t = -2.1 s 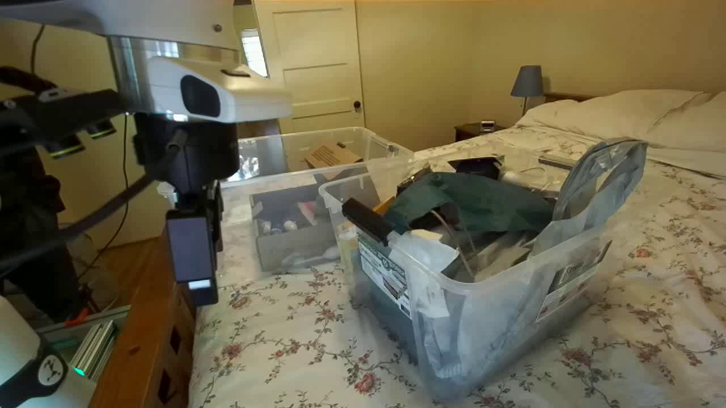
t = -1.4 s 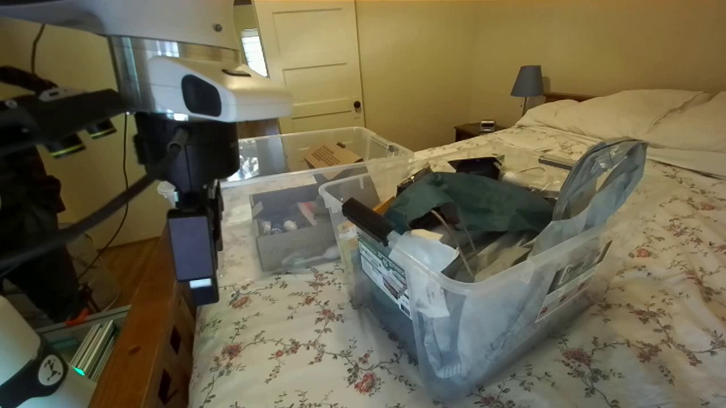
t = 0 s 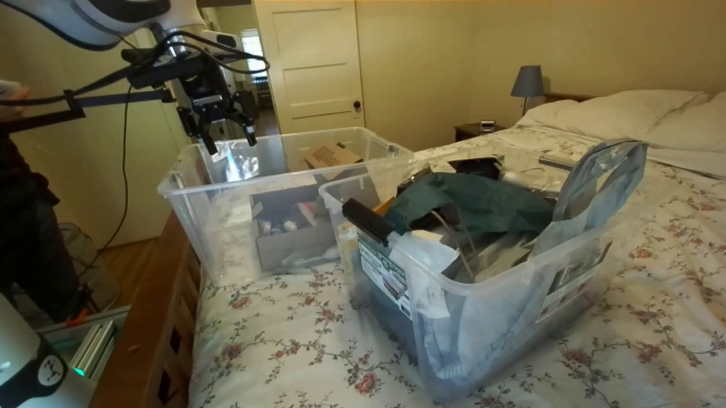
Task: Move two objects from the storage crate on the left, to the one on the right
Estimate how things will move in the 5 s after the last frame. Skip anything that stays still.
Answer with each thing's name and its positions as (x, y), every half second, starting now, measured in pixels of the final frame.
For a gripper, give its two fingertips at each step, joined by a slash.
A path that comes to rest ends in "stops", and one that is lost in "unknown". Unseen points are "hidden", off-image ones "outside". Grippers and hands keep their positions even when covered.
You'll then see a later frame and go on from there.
small yellow and white box: hidden hidden hidden hidden hidden hidden hidden hidden hidden (319, 220) (304, 201)
gripper: (254, 144)/(218, 152) (263, 147)/(226, 155) (269, 143)/(237, 154) (286, 167)/(257, 177) (307, 167)/(280, 178) (323, 182)/(297, 195) (312, 189)/(287, 200) (332, 195)/(306, 206) (339, 200)/(314, 209) (334, 202)/(319, 207) (313, 193)/(298, 196)

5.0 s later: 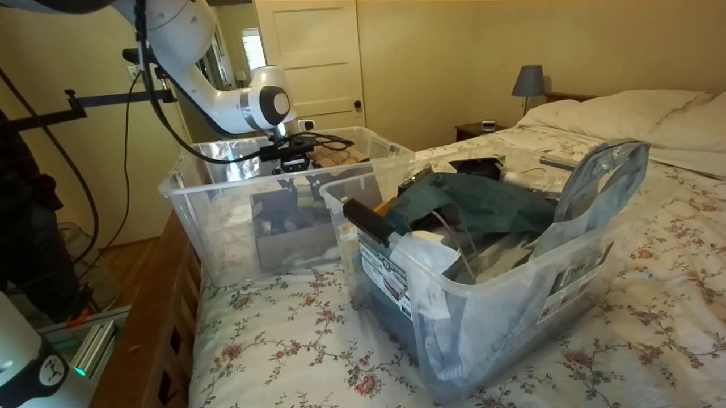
small yellow and white box: (304, 201) (286, 174) (284, 137) (338, 127) (421, 121) (468, 145) (496, 195) stops
gripper: (313, 193)/(298, 196) (297, 173)/(280, 177) (297, 123)/(282, 131) (326, 117)/(312, 127) (429, 112)/(414, 123) (465, 125)/(450, 141) (416, 98)/(400, 120) (333, 124)/(315, 135) (299, 158)/(277, 166) (296, 159)/(272, 168) (292, 187)/(263, 192)

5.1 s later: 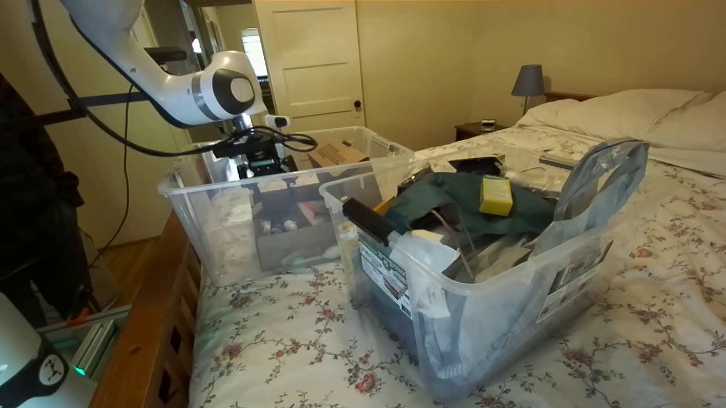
gripper: (292, 194)/(262, 199) (292, 223)/(260, 225) (292, 230)/(261, 230) (307, 218)/(277, 218) (290, 224)/(258, 220) (297, 218)/(265, 214) (296, 235)/(266, 229) (294, 244)/(267, 238) (290, 237)/(277, 235) (294, 187)/(281, 187) (279, 153)/(266, 155)

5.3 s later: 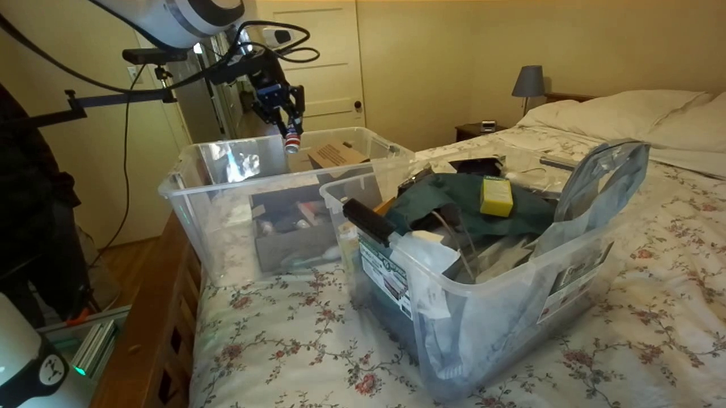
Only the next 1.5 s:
red and white striped bottle: (292, 138) (362, 131) hidden hidden
gripper: (299, 133)/(287, 136) (376, 123)/(364, 129) (415, 115)/(401, 127) (386, 114)/(365, 134)

